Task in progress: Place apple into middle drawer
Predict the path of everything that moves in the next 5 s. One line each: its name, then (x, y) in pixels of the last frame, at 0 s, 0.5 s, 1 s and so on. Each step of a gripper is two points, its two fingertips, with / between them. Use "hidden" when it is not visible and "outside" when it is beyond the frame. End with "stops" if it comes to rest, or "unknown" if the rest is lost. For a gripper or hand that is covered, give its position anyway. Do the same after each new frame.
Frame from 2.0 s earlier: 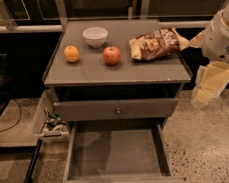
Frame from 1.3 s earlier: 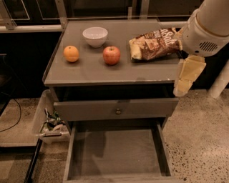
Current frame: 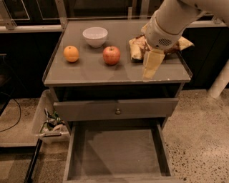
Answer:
robot gripper with yellow fingers: (146, 80)/(141, 30) (136, 76)/(135, 28) (128, 73)/(130, 30) (121, 71)/(125, 33) (114, 68)/(121, 36) (110, 69)/(118, 37) (106, 70)/(114, 38) (106, 68)/(113, 42) (106, 66)/(111, 46) (106, 65)/(110, 49) (108, 66)/(113, 49)

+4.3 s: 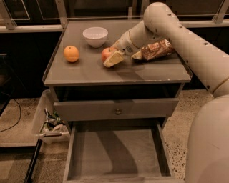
red apple: (110, 56) (112, 56) (114, 56) (120, 58) (134, 71) (149, 93) (155, 103) (151, 107) (146, 116) (145, 124) (144, 126)
robot gripper with yellow fingers: (106, 65)/(109, 49) (108, 66)/(112, 49) (110, 66)/(114, 49) (116, 68)/(121, 48) (129, 83)/(134, 60) (143, 106)/(148, 81) (148, 116)/(152, 91) (144, 119)/(149, 95) (140, 127)/(146, 105) (139, 133)/(144, 114) (138, 136)/(143, 117)

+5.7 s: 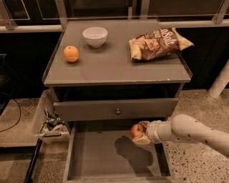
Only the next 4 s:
red apple: (138, 132) (131, 138) (127, 143) (126, 145) (125, 145) (125, 147) (126, 151) stops
robot gripper with yellow fingers: (133, 140)/(138, 123) (126, 146)/(132, 129) (122, 151)/(128, 135) (121, 153)/(127, 137) (121, 153)/(127, 137) (120, 155)/(126, 138) (120, 160)/(127, 136) (125, 164)/(135, 131) (132, 165)/(143, 130)

